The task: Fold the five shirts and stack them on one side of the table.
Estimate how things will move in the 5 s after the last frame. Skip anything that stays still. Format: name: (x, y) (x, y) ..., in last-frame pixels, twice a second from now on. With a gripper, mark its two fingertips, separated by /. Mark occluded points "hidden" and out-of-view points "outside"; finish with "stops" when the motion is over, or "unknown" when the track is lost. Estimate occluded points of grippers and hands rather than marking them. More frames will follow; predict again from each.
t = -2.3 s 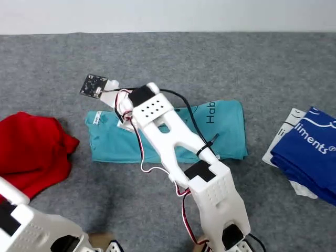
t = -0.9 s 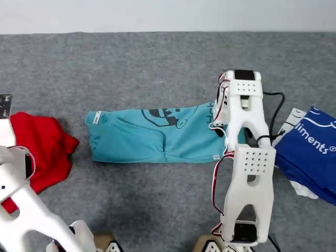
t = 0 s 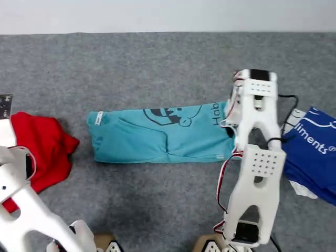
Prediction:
teal printed shirt: (172, 133) (188, 134) (177, 136) (162, 136) (157, 136) (156, 136) (155, 137) (154, 138) (154, 138) (156, 136) (158, 135)
left gripper: (27, 175)/(17, 179) (28, 175)/(18, 179) (28, 175)/(18, 179) (30, 177)/(20, 181) (32, 179)/(22, 183) (33, 180)/(22, 183) (32, 179)/(22, 183) (32, 179)/(22, 183) (32, 179)/(22, 183) (32, 179)/(22, 183) (37, 177)/(27, 180)
right gripper: (233, 136)/(240, 135) (245, 131)/(253, 131) (207, 132)/(213, 130) (153, 138)/(159, 133) (126, 142)/(131, 137) (118, 132)/(126, 125) (118, 143)/(126, 135) (133, 143)/(140, 136) (169, 119)/(177, 113) (184, 108)/(191, 103) (160, 113)/(167, 107)

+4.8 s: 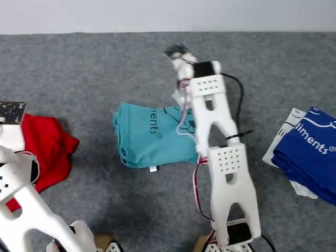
left gripper: (32, 179)/(22, 183) (39, 173)/(29, 176) (60, 157)/(50, 159) (101, 137)/(90, 135) (119, 129)/(109, 127) (123, 123)/(115, 121) (120, 117)/(113, 116) (125, 116)/(118, 114) (134, 118)/(127, 115) (139, 133)/(131, 129) (133, 152)/(124, 147)
right gripper: (185, 106)/(192, 101) (149, 114)/(156, 108) (163, 110)/(170, 104) (183, 108)/(190, 103) (184, 110)/(190, 105) (194, 107)/(201, 102) (188, 107)/(195, 102) (180, 107)/(187, 101) (181, 104)/(188, 99) (194, 97)/(201, 92) (215, 89)/(222, 85)

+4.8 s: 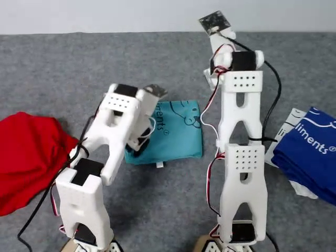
teal printed shirt: (163, 131) (159, 132) (159, 132) (159, 132) (160, 132) (161, 133) (170, 136) (184, 128) (198, 119) (201, 118) (201, 118)
left gripper: (138, 155)/(130, 150) (125, 148)/(116, 143) (90, 114)/(80, 114) (30, 138)/(21, 140) (32, 143)/(22, 145) (31, 142)/(22, 144) (31, 143)/(22, 145) (34, 147)/(24, 150) (36, 151)/(27, 154) stops
right gripper: (214, 89)/(221, 85) (216, 89)/(223, 85) (215, 99)/(223, 94) (187, 133)/(196, 131) (176, 145)/(184, 142) (179, 146)/(186, 142) (192, 143)/(200, 139) (207, 126)/(215, 122) (222, 108)/(230, 105) (207, 121)/(216, 119) (201, 142)/(210, 141)

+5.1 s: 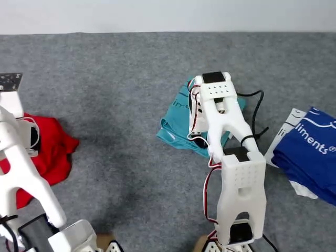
teal printed shirt: (201, 118) (201, 119) (201, 120) (200, 122) (199, 124) (197, 124) (197, 124) (197, 124) (197, 123) (201, 118) (204, 112)
left gripper: (37, 152)/(27, 155) (37, 152)/(27, 155) (37, 152)/(27, 155) (37, 152)/(27, 155) (37, 152)/(27, 155) (38, 152)/(28, 155) (42, 150)/(32, 153) (47, 148)/(38, 150) (52, 145)/(43, 147) stops
right gripper: (201, 146)/(209, 145) (203, 151)/(212, 149) (206, 155)/(215, 153) (193, 152)/(202, 149) (177, 147)/(186, 143) (183, 135)/(192, 132) (189, 126)/(199, 124) (189, 123)/(200, 122) (188, 119)/(201, 120) (194, 111)/(206, 112) (203, 101)/(213, 103)

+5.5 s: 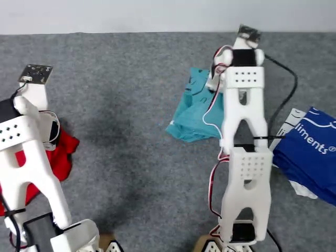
teal printed shirt: (208, 106) (240, 106) (272, 107) (304, 107) (311, 127) (311, 144) (311, 147) stops
right gripper: (212, 91)/(219, 93) (245, 92)/(252, 94) (278, 92)/(285, 95) (312, 92)/(319, 96) (326, 107)/(332, 112) (331, 134)/(335, 140) (320, 117)/(331, 124) (295, 126)/(304, 131) (280, 132)/(288, 135) stops

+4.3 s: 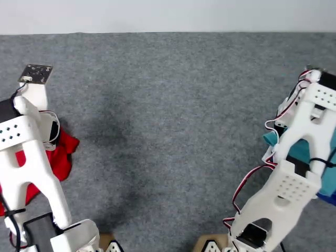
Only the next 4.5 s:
right gripper: (278, 133)/(287, 137) (281, 130)/(289, 134) (278, 135)/(286, 139) (278, 136)/(286, 139) (276, 138)/(285, 142) (273, 142)/(281, 146) (270, 140)/(278, 143) (267, 141)/(275, 144) (268, 141)/(276, 145) (284, 133)/(292, 138)

